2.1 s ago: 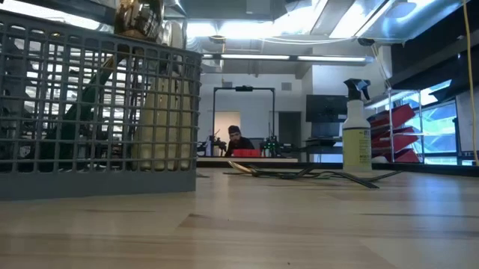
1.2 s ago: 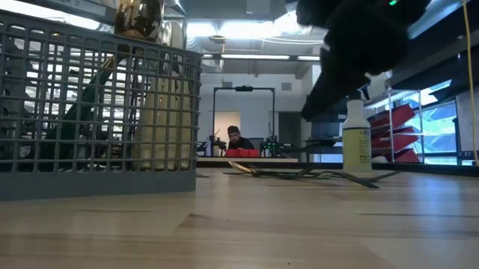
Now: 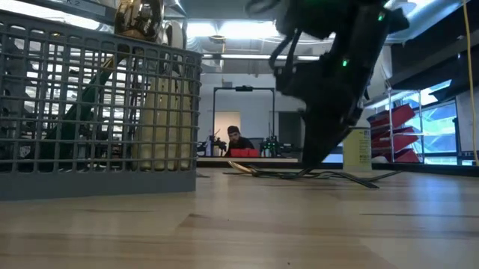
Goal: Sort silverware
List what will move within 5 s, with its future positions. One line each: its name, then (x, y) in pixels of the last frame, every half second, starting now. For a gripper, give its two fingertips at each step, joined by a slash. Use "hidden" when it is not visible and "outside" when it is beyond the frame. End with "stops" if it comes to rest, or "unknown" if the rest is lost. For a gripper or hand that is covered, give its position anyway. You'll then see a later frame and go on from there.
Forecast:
black fork: (320, 178) (320, 178) (308, 177) (348, 116) hidden hidden hidden hidden hidden hidden hidden
robot's right gripper: (305, 170)/(309, 169) (306, 184)/(308, 183) (319, 180)/(319, 180) (345, 122)/(345, 122) (357, 78)/(357, 78) outside outside outside outside outside outside

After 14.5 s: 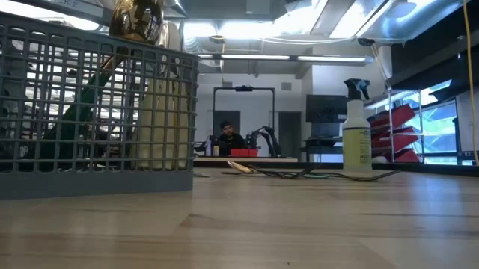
robot's right gripper: outside outside outside outside outside outside outside (319, 70)/(318, 69) (283, 95)/(283, 94) (283, 116)/(283, 116) (322, 148)/(322, 147)

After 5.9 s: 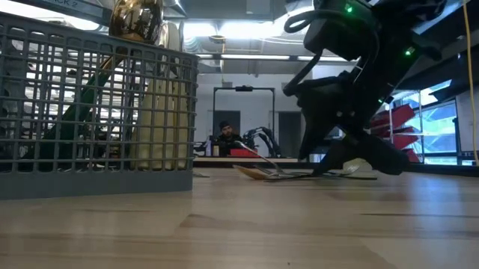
black fork: (295, 176) (293, 175) (293, 175) (293, 175) (293, 175) (293, 175) (293, 175) (290, 166) (286, 154) (301, 90) (299, 87)
gold spoon with green handle: (277, 174) (275, 174) (273, 174) (273, 174) (273, 174) (273, 174) (273, 174) (258, 173) (239, 172) (199, 179) (199, 179)
silver fork: (323, 173) (319, 173) (319, 173) (319, 173) (319, 173) (319, 173) (319, 173) (316, 171) (311, 167) (307, 173) (307, 173)
dark steel fork: (293, 169) (304, 172) (305, 173) (305, 173) (305, 173) (305, 173) (305, 173) (303, 174) (301, 174) stops
robot's right gripper: (312, 174)/(301, 160) (309, 168)/(298, 153) (312, 166)/(301, 151) (312, 137)/(302, 124) (312, 155)/(307, 145) (306, 163)/(301, 155) (306, 168)/(301, 160) (298, 173)/(298, 173) (305, 115)/(305, 115) (314, 28)/(314, 28) (311, 22)/(311, 22)

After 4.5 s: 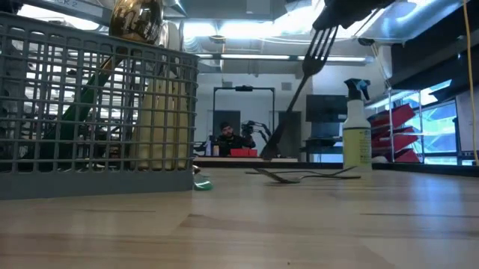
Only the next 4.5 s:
gray cutlery basket: (93, 108) (93, 108) (96, 108) (106, 111) (108, 111) (108, 111) (151, 114) (194, 116) (216, 117) (216, 117)
black fork: (301, 90) (299, 87) (299, 82) (301, 75) (301, 57) (303, 58) (323, 42) (344, 25) (344, 11) hidden
gold spoon with green handle: (199, 179) (199, 179) (205, 180) (222, 180) (224, 180) (224, 180) hidden hidden hidden hidden
dark steel fork: (301, 177) (301, 177) (301, 177) (301, 177) (301, 177) (301, 177) (332, 177) (364, 178) (387, 178) (388, 178)
robot's left gripper: outside outside outside outside outside outside outside (44, 116)/(37, 113) (107, 75)/(101, 63) (52, 57)/(30, 37)
robot's right gripper: (314, 28)/(314, 28) (311, 22)/(311, 22) (308, 21)/(308, 21) outside outside outside outside outside outside outside

